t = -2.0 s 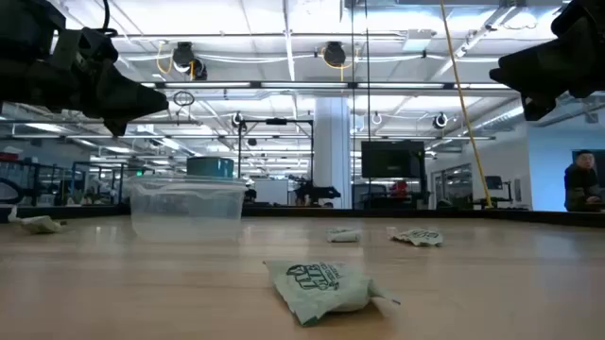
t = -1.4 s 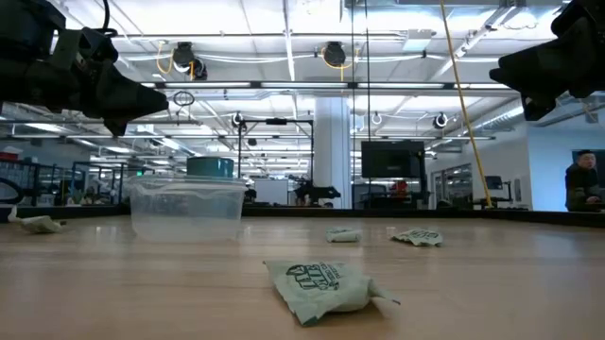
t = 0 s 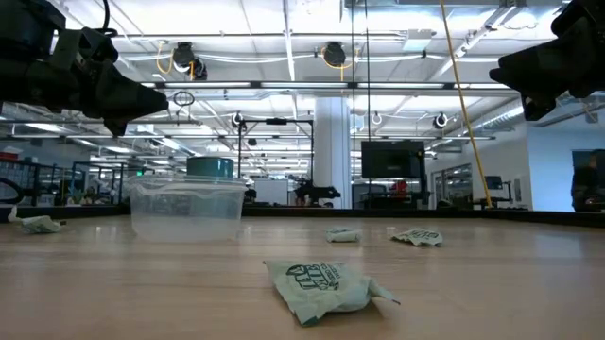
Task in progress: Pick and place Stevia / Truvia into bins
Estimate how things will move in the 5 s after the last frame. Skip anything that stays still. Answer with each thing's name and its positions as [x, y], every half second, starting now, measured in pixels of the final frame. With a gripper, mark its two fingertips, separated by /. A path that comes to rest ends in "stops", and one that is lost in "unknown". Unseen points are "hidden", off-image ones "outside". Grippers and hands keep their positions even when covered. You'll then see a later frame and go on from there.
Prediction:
light green stevia packet: [37, 223] [37, 223] [37, 223] [37, 223] [37, 223] [37, 223] [37, 223] [35, 224] [31, 226] [100, 187] [175, 163]
robot's left gripper: [168, 105]/[165, 99] [168, 105]/[165, 99] [168, 105]/[165, 99] [168, 105]/[165, 99] [171, 76]/[170, 69] [171, 48]/[167, 39] [153, 93]/[150, 85] [61, 195]/[53, 194] [53, 230]/[49, 231] [107, 182]/[107, 182] [203, 151]/[202, 151]

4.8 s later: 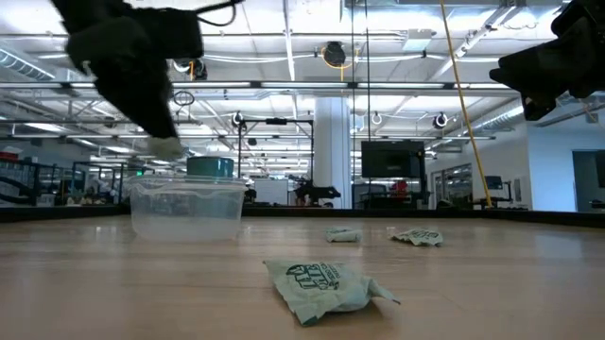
light green stevia packet: [165, 147] [191, 186] [211, 217] stops
robot's left gripper: [181, 150]/[181, 150] [205, 173]/[203, 173] [212, 177]/[209, 177] [223, 170]/[221, 170] stops
robot's right gripper: [499, 72]/[492, 80] [569, 29]/[546, 44] outside/[603, 24] outside outside [603, 130]/[597, 134] outside outside outside [592, 205]/[587, 205] [588, 220]/[584, 220]

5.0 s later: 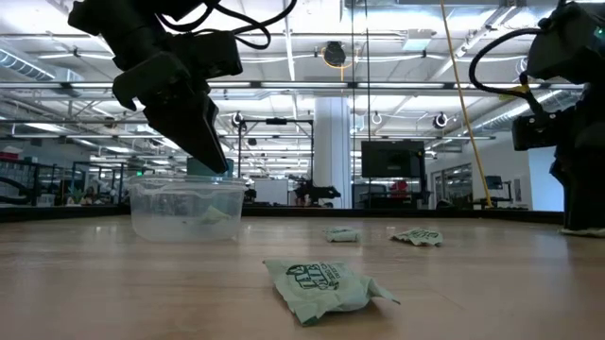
light green stevia packet: [586, 231] [459, 154] [364, 115] [310, 107] [299, 117] [300, 124] [294, 114] [264, 122] [230, 149] [213, 183] [197, 216]
robot's left gripper: [226, 168]/[222, 168] [243, 154]/[242, 156] [307, 78]/[312, 71] [305, 92]/[310, 86] [296, 107]/[298, 105] [284, 117]/[290, 117] [286, 122]/[292, 120] [285, 125]/[285, 125] [176, 173]/[175, 172] [180, 184]/[178, 184] [209, 165]/[207, 164]
robot's right gripper: [588, 220]/[584, 220] [470, 162]/[470, 162] [371, 86]/[371, 86] [312, 90]/[312, 90] [320, 103]/[320, 103] [314, 109]/[314, 109] [306, 91]/[306, 91] [306, 102]/[308, 101] [308, 117]/[312, 114] [321, 147]/[324, 143] [419, 179]/[410, 183]

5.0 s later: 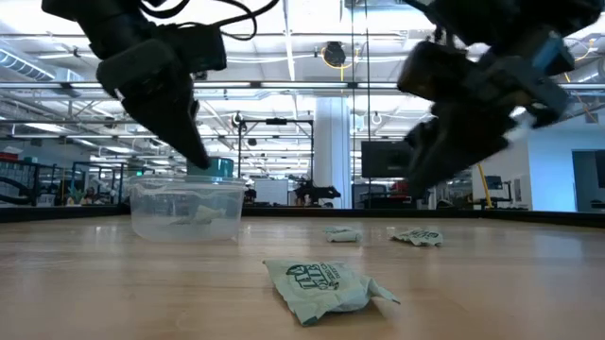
light green stevia packet: [418, 237] [383, 197] [348, 158] [324, 124] [319, 105] [299, 107] [251, 128] [203, 150] [198, 195] [194, 213] [192, 214]
light green stevia packet: [343, 235] [343, 235] [343, 235] [343, 235] [343, 235] [343, 235] [343, 235] [343, 235] [343, 235] [343, 235] [329, 227]
robot's left gripper: [209, 165]/[207, 164] [219, 164]/[218, 163] [236, 152]/[237, 150] [290, 98]/[296, 91] [305, 98]/[311, 90] [319, 110]/[325, 103] [307, 116]/[307, 116] [211, 138]/[211, 138] [192, 189]/[193, 188] [219, 145]/[223, 138] [230, 124]/[235, 115]
robot's right gripper: [419, 179]/[410, 183] [415, 216]/[407, 217] [370, 196]/[369, 195] [324, 104]/[325, 103] [322, 96]/[323, 95] [322, 92]/[323, 92] [319, 93]/[320, 92] [317, 113]/[319, 112] [326, 133]/[324, 132] [342, 193]/[339, 192] [331, 226]/[330, 223]

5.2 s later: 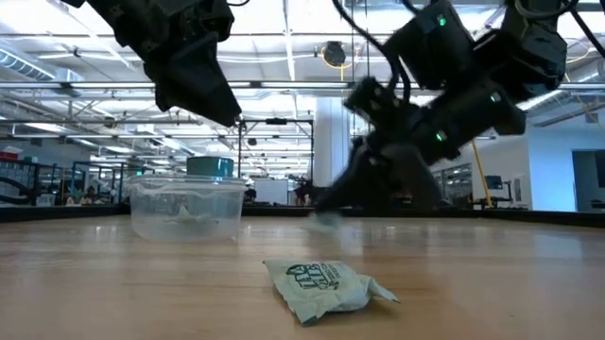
light green stevia packet: [322, 223] [284, 114] [279, 110] [244, 145] [210, 181] [182, 210] stops
robot's left gripper: [234, 121]/[238, 112] [261, 121]/[266, 113] [275, 117]/[281, 108] [275, 114]/[275, 114] [173, 166]/[173, 165] [139, 162]/[131, 150] outside outside [181, 96]/[181, 95] [208, 159]/[205, 158] [83, 84]/[30, 39]
robot's right gripper: [320, 199]/[320, 198] [293, 98]/[293, 98] [290, 90]/[290, 90] [286, 91]/[287, 90] [295, 123]/[297, 123] [300, 131]/[299, 129] [298, 138]/[297, 135] [296, 134]/[296, 130] [292, 127]/[293, 125] [296, 140]/[297, 138] [296, 139]/[297, 137]

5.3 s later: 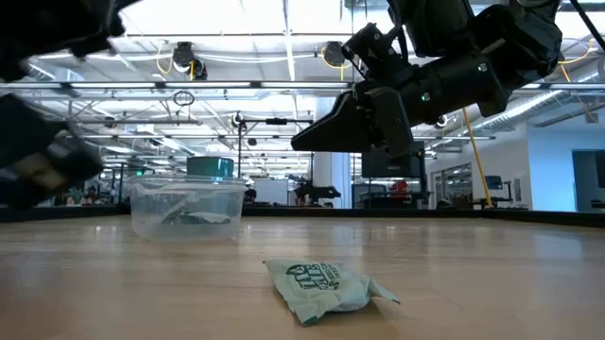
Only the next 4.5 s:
light green stevia packet: hidden hidden [32, 160] [75, 177] [129, 198] [172, 215] stops
light green stevia packet: hidden hidden hidden hidden hidden hidden hidden hidden [366, 100] [245, 132]
robot's left gripper: outside outside outside [165, 142]/[165, 142] [190, 165]/[184, 166] [251, 118]/[246, 116] [247, 122]/[240, 124] [256, 125]/[250, 128] [257, 126]/[252, 128] [211, 108]/[215, 111]
robot's right gripper: [297, 141]/[297, 138] [298, 143]/[298, 140] [299, 148]/[299, 145] [299, 148]/[299, 145] [405, 131]/[395, 133] outside/[596, 154] outside outside [427, 131]/[426, 131] [260, 124]/[260, 124]

